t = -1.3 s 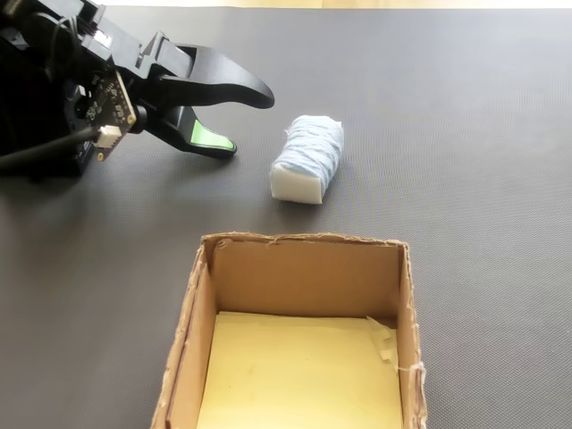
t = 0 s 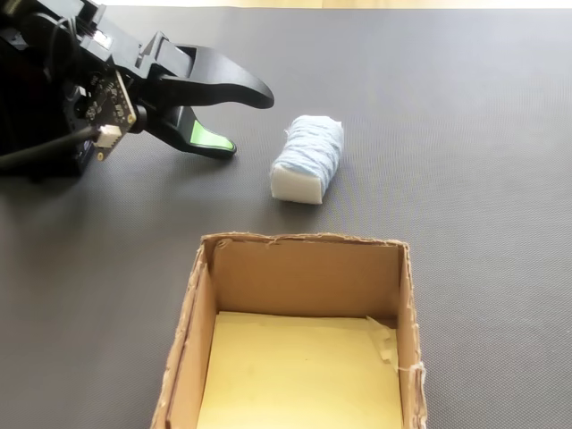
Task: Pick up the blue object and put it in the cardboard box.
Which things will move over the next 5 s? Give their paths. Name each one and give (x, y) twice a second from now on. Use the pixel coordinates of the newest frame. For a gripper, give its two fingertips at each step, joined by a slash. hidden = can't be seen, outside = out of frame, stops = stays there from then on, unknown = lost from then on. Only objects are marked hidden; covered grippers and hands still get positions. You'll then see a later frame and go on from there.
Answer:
light blue yarn-wrapped foam block: (307, 159) (307, 159) (307, 159) (307, 159) (307, 159) (309, 160) (311, 161) (314, 163) (315, 151) (314, 121) (307, 97)
black robot gripper: (271, 102)/(233, 152) (271, 102)/(233, 152) (272, 102)/(233, 152) (283, 78)/(252, 136) (301, 83)/(259, 134) (315, 96)/(268, 139) (326, 122)/(277, 152) (337, 149)/(287, 166) (343, 150)/(292, 165) (341, 113)/(290, 142) (333, 84)/(281, 126)

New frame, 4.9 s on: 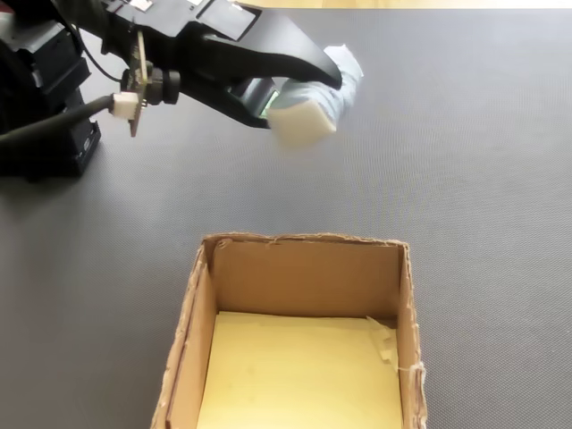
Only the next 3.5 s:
light blue yarn-wrapped foam block: (314, 97) (297, 128) (305, 206) (300, 311) (306, 390) stops
black robot gripper: (339, 83)/(288, 123) (322, 118)/(269, 158) (325, 200)/(271, 228) (321, 217)/(285, 257) (342, 132)/(314, 195) (342, 65)/(309, 134) (299, 92)/(263, 148) (273, 109)/(235, 157)

